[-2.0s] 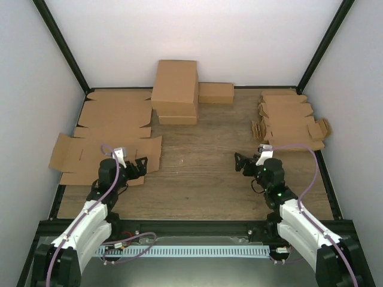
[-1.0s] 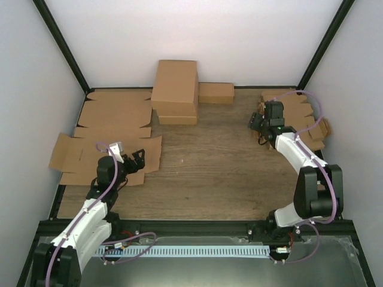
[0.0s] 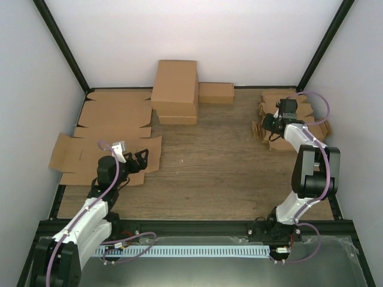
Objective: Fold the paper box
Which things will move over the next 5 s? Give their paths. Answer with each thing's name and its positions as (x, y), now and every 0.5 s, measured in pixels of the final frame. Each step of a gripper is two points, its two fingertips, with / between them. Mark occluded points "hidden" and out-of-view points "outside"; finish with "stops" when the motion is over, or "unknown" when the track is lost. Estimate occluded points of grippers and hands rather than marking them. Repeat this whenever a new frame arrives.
small brown cardboard box blank: (290, 122) (290, 122) (294, 115) (304, 100) (259, 112) (214, 160) (206, 169) stops
robot's left gripper: (132, 153)/(148, 150) (132, 153)/(148, 150) (132, 153)/(149, 150) (133, 153)/(149, 150) (135, 154)/(151, 151) (139, 154)/(153, 151) (150, 168)/(161, 162) (167, 179)/(179, 174) (172, 174)/(181, 169) (177, 169)/(181, 166) (177, 167)/(177, 167)
robot's right gripper: (266, 122)/(270, 124) (266, 125)/(268, 125) (269, 123)/(269, 123) (293, 94)/(293, 94) (242, 104)/(242, 104) (196, 162)/(202, 160) (207, 164)/(221, 162) (222, 162)/(239, 164) (223, 164)/(240, 166) (223, 163)/(239, 166) (229, 167)/(245, 174)

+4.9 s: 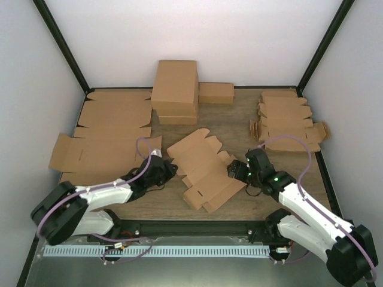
small brown cardboard box blank: (205, 170) (192, 166) (187, 174) (187, 175) (187, 175) (192, 169) (194, 169) (196, 171) (198, 175) (200, 178) (197, 179)
robot's left gripper: (177, 167)/(177, 167) (164, 167)/(164, 166) (147, 175)/(160, 165) (137, 159)/(156, 152) (145, 157)/(160, 153) (151, 156)/(159, 155) (160, 164)/(163, 163) (162, 170)/(162, 170) (162, 178)/(163, 178) (167, 188)/(174, 184) (158, 164)/(178, 162)
robot's right gripper: (228, 167)/(244, 174) (225, 174)/(232, 177) (219, 175)/(231, 182) (220, 184)/(229, 190) (219, 186)/(224, 189) (226, 177)/(226, 177) (227, 165)/(229, 166) (222, 171)/(233, 174) (224, 174)/(238, 179) (223, 172)/(237, 177) (218, 160)/(227, 161)

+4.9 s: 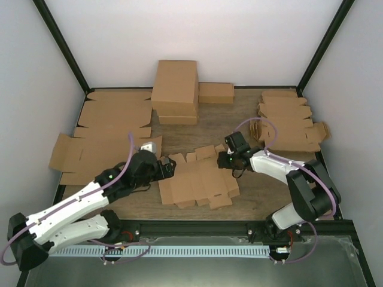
small brown cardboard box blank: (197, 179) (193, 181) (194, 173) (196, 172) (197, 175) (194, 177) (189, 185) (183, 199) stops
robot's left gripper: (156, 167)/(176, 163) (173, 151)/(191, 160) (178, 140)/(197, 155) (179, 139)/(198, 152) (156, 132)/(174, 136) (153, 134)/(173, 139) (148, 149)/(169, 152) (148, 151)/(167, 152) (160, 149)/(177, 154) (183, 147)/(193, 163) (190, 154)/(194, 174)
robot's right gripper: (218, 161)/(229, 162) (218, 158)/(219, 158) (213, 139)/(214, 139) (213, 145)/(213, 145) (215, 147)/(216, 147) (203, 147)/(203, 146) (194, 152)/(195, 152) (190, 164)/(192, 161) (191, 162)/(200, 156) (208, 187)/(227, 186) (218, 203)/(229, 207)

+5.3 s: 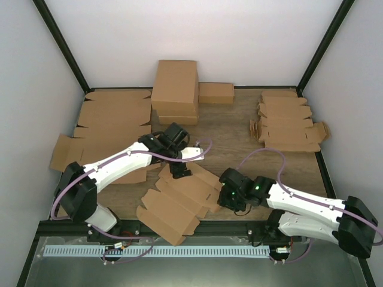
small brown cardboard box blank: (181, 200) (180, 206) (176, 188) (176, 178) (176, 179) (185, 182) (193, 190) (200, 197) stops
robot's left gripper: (188, 154)/(191, 174) (184, 149)/(188, 170) (175, 126)/(189, 148) (166, 139)/(175, 159) (169, 145)/(173, 154) (177, 154)/(177, 154) (186, 160)/(187, 161) (192, 165)/(193, 167) (197, 168)/(198, 170) (200, 160)/(207, 166) (169, 153)/(186, 154)
robot's right gripper: (218, 202)/(224, 204) (219, 196)/(219, 196) (212, 168)/(212, 168) (212, 161)/(213, 161) (214, 163)/(215, 163) (215, 163)/(216, 163) (215, 168)/(216, 167) (213, 169)/(215, 169) (215, 174)/(217, 173) stops

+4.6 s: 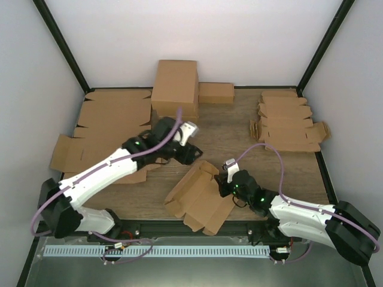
robot's left gripper: (191, 147)/(202, 154) (171, 162)/(184, 163) (181, 168)/(189, 169) (187, 173)/(193, 174) (193, 177)/(199, 179) (194, 175)/(200, 177) stops
robot's right gripper: (215, 176)/(217, 175) (215, 176)/(216, 175) (213, 178)/(216, 177) (206, 185)/(212, 182) (203, 187)/(211, 182) (209, 179)/(220, 174) (214, 167)/(229, 163) (224, 163)/(228, 163) (217, 170)/(221, 168) (214, 177)/(218, 173) (208, 185)/(212, 181)

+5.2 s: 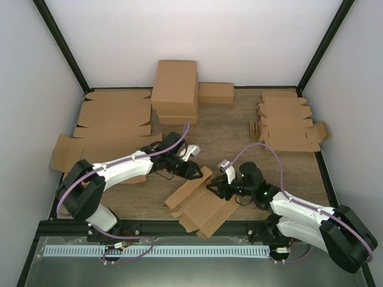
small brown cardboard box blank: (202, 202) (208, 200) (208, 200) (208, 200) (211, 200) (217, 198) (225, 196) (230, 192) (225, 192) (210, 194) (202, 193)
robot's left gripper: (196, 174)/(202, 176) (197, 174)/(203, 176) (197, 172)/(203, 174) (198, 172)/(203, 174) (198, 173)/(203, 175) (199, 172)/(204, 174) (201, 175)/(206, 176) (202, 176)/(207, 177) (207, 170)/(211, 172) (202, 165)/(207, 166) (196, 163)/(201, 164)
robot's right gripper: (207, 187)/(211, 182) (211, 179)/(218, 174) (213, 175)/(223, 170) (222, 168)/(227, 167) (213, 174)/(220, 171) (210, 176)/(216, 172) (208, 174)/(215, 169) (208, 174)/(215, 169) (210, 171)/(212, 170) (202, 173)/(204, 172) (198, 172)/(201, 170)

